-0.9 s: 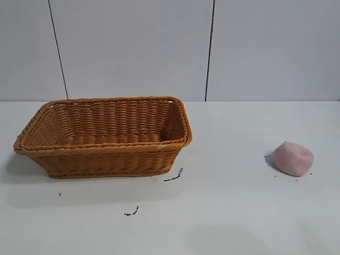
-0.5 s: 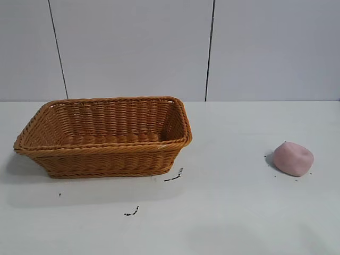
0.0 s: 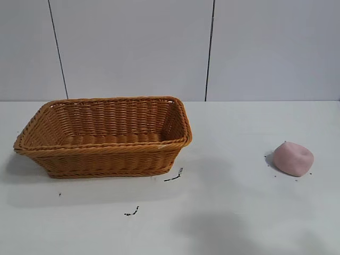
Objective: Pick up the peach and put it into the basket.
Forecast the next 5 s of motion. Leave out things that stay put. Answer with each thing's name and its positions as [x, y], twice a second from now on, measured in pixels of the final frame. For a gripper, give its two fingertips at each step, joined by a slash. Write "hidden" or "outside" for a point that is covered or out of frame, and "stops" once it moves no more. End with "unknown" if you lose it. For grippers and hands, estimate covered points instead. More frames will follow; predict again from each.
pink peach: [293, 159] [293, 159] [293, 159] [294, 158] [295, 154] [281, 89] [224, 44] [154, 97] [125, 133] [120, 138] [120, 138]
black robot gripper: outside outside [276, 133]/[329, 133] [281, 153]/[317, 150] [290, 160]/[304, 153] [276, 95]/[291, 86] [219, 50]/[233, 40] [151, 104]/[162, 95] [120, 141]/[133, 131] [99, 107]/[144, 95] [170, 67]/[212, 62]

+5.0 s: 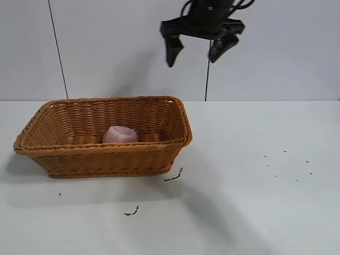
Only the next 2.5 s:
black robot gripper: [170, 67]/[212, 62] [226, 59]/[271, 58] [273, 42]/[323, 45] outside outside outside

